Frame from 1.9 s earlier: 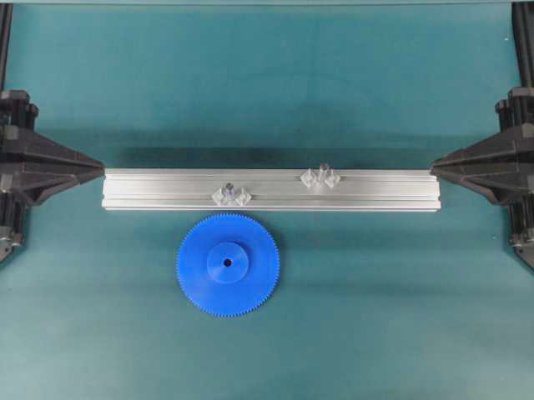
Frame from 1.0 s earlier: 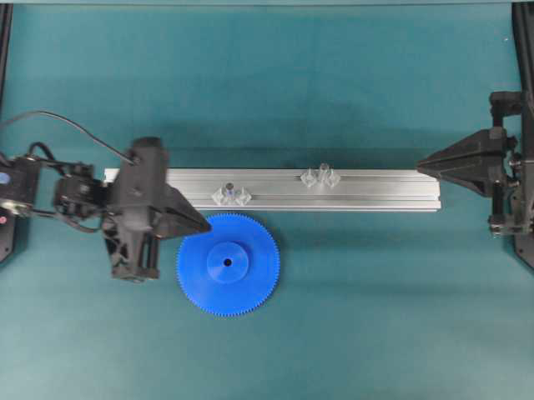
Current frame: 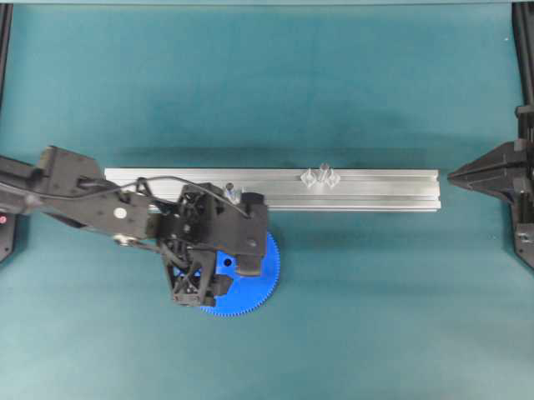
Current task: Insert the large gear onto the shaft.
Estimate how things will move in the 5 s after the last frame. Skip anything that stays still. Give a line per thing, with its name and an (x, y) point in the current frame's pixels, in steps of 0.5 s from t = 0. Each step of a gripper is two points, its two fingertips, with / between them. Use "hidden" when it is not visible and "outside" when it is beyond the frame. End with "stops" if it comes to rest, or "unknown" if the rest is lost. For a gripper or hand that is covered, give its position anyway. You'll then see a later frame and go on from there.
large blue gear: (228, 264) (228, 264) (228, 264) (228, 264) (228, 264) (228, 264) (228, 264) (228, 264) (228, 264) (235, 268) (254, 261)
robot's left gripper: (239, 232)/(234, 286) (238, 235)/(233, 287) (237, 235)/(231, 287) (235, 237)/(230, 290) (236, 240)/(230, 293) (234, 244)/(228, 297) (231, 245)/(224, 297) (228, 245)/(222, 297) (232, 249)/(227, 294) (240, 250)/(233, 296) (263, 248)/(252, 296)

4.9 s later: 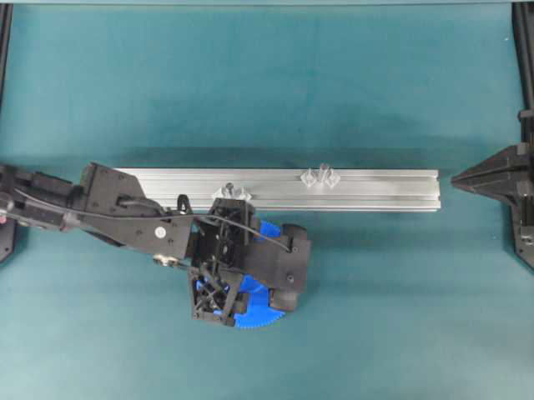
large blue gear: (246, 273) (283, 214) (317, 167) (335, 164) (328, 168) (324, 168) stops
robot's left gripper: (258, 250)/(249, 297) (288, 189)/(273, 239) (330, 140)/(315, 189) (348, 142)/(334, 190) (334, 151)/(319, 196) (321, 149)/(306, 193) (315, 147)/(300, 191) (322, 143)/(307, 188) (321, 143)/(306, 187) (326, 142)/(311, 186) (329, 138)/(314, 185)

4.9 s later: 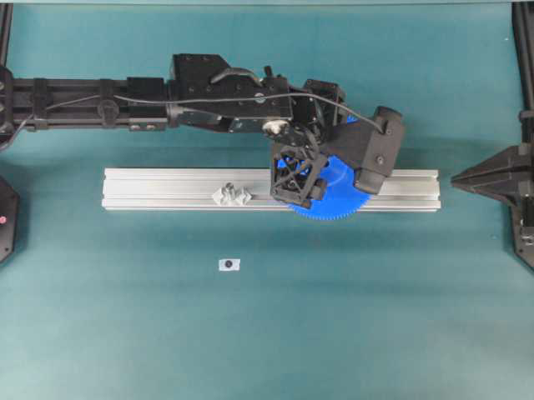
robot's left gripper: (328, 139)/(313, 186) (334, 137)/(318, 184) (340, 135)/(325, 183) (338, 137)/(323, 184) (333, 137)/(319, 185) (331, 137)/(317, 185) (333, 135)/(320, 186) (332, 134)/(321, 186) (334, 132)/(324, 186) (334, 131)/(327, 185) (343, 133)/(342, 188)

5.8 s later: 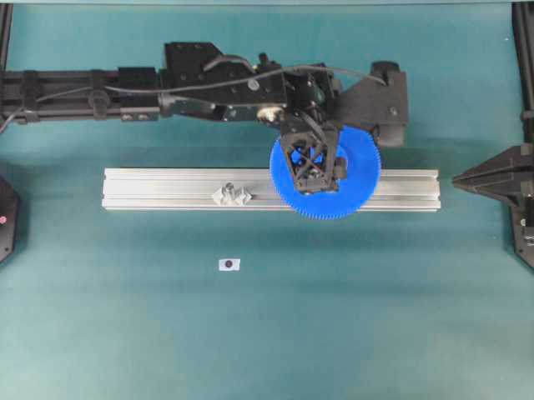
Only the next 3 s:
robot's left gripper: (338, 121)/(339, 174) (337, 125)/(338, 177) (301, 126)/(304, 180) (263, 132)/(265, 188) (225, 145)/(224, 203) (215, 157)/(212, 216) (214, 159)/(210, 218)

